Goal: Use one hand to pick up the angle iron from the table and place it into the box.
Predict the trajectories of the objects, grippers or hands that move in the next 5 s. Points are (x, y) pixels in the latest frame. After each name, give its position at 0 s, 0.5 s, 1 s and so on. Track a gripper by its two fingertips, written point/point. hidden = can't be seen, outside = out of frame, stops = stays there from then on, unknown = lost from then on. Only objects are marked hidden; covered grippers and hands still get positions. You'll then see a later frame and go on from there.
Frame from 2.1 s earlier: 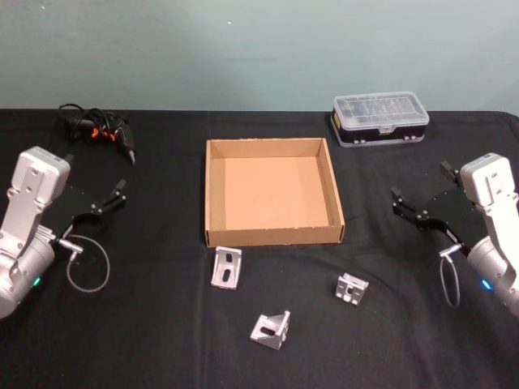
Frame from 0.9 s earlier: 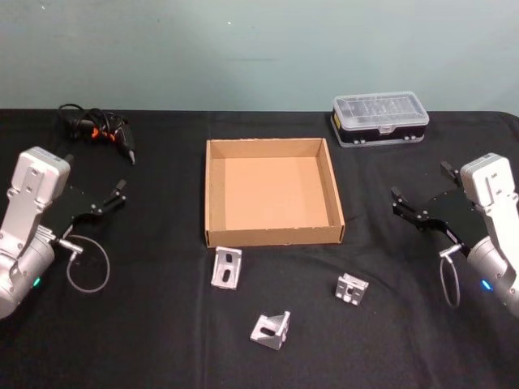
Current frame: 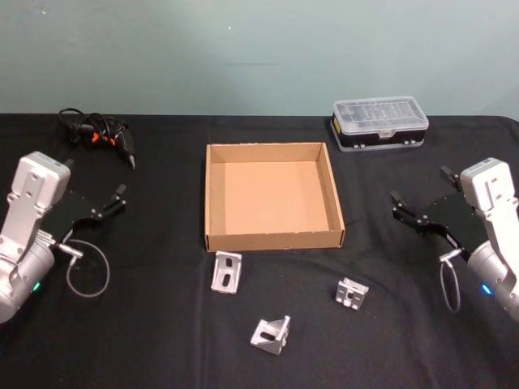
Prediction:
silver angle bracket: (351, 289) (351, 289) (351, 289) (351, 289) (351, 289) (351, 289) (351, 291) (350, 293) (352, 288) (353, 277) (337, 247)
robot's right gripper: (396, 193)/(443, 168) (395, 195)/(441, 170) (391, 207)/(434, 181) (370, 260)/(401, 222) (349, 312)/(374, 268) (342, 316)/(366, 273) (338, 317)/(361, 276) (342, 306)/(355, 284) (345, 300)/(348, 295) (349, 283)/(352, 278) (342, 219)/(346, 215)

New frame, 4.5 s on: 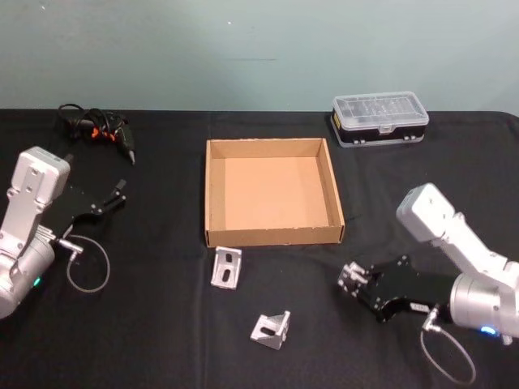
silver angle bracket: (353, 277) (337, 247) (320, 218) (304, 188) (306, 196) (307, 203) stops
robot's right gripper: (349, 283)/(352, 278) (342, 219)/(346, 215) (310, 190)/(314, 186) (298, 190)/(301, 187) (298, 192)/(304, 188) (291, 187)/(313, 172) (306, 202)/(342, 175) (322, 248)/(355, 210) (313, 320)/(339, 272) (301, 363)/(322, 310) (283, 370)/(304, 317)

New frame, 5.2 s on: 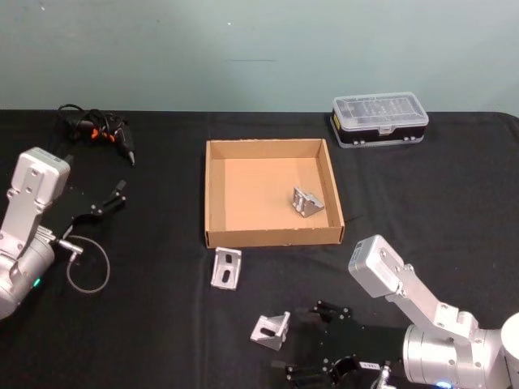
silver angle bracket: (272, 331) (272, 331) (272, 331) (272, 316) (273, 300) (274, 285) (269, 244) (265, 202) (266, 197) (269, 202) (272, 205)
robot's right gripper: (278, 368)/(300, 316) (272, 357)/(294, 308) (267, 350)/(290, 303) (264, 345)/(282, 309) (268, 340)/(279, 318) (271, 297)/(284, 277) (269, 212)/(286, 198) (255, 194)/(272, 182) (260, 198)/(277, 187) (260, 199)/(285, 183) (255, 189)/(293, 167)

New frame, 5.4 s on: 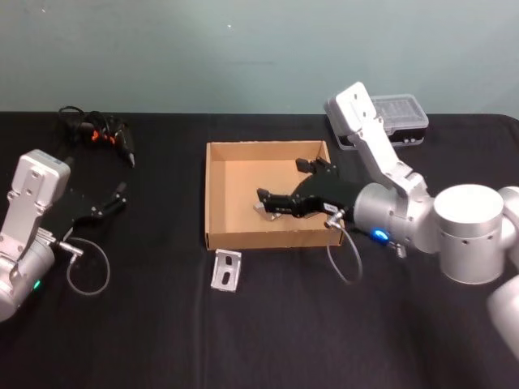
silver angle bracket: (226, 268) (226, 268) (226, 268) (226, 268) (226, 268) (226, 268) (226, 268) (225, 269) (224, 268) (230, 251) (244, 214)
robot's right gripper: (262, 195)/(298, 165) (264, 251)/(291, 208) (249, 278)/(273, 233) (235, 277)/(261, 236) (228, 275)/(255, 236) (224, 278)/(251, 241) (220, 279)/(245, 243) (225, 268)/(238, 249) (232, 262)/(235, 257) (234, 246)/(238, 241) (261, 202)/(265, 198)

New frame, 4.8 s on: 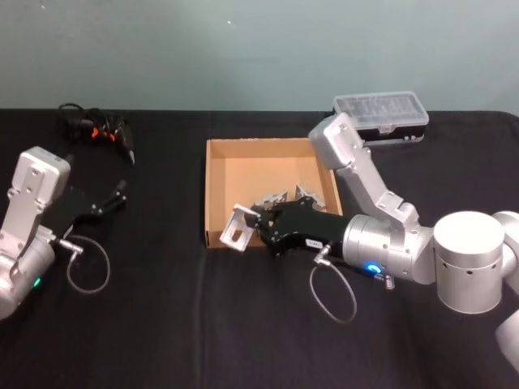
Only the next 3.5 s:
silver angle bracket: (240, 228) (251, 194) (239, 197) (238, 202) (237, 208) (235, 213) stops
robot's right gripper: (250, 220)/(254, 215) (261, 188)/(266, 184) (248, 188)/(253, 184) (241, 196)/(246, 193) (233, 199)/(249, 185) (236, 185)/(273, 158) (291, 168)/(335, 135) (339, 174)/(387, 145)

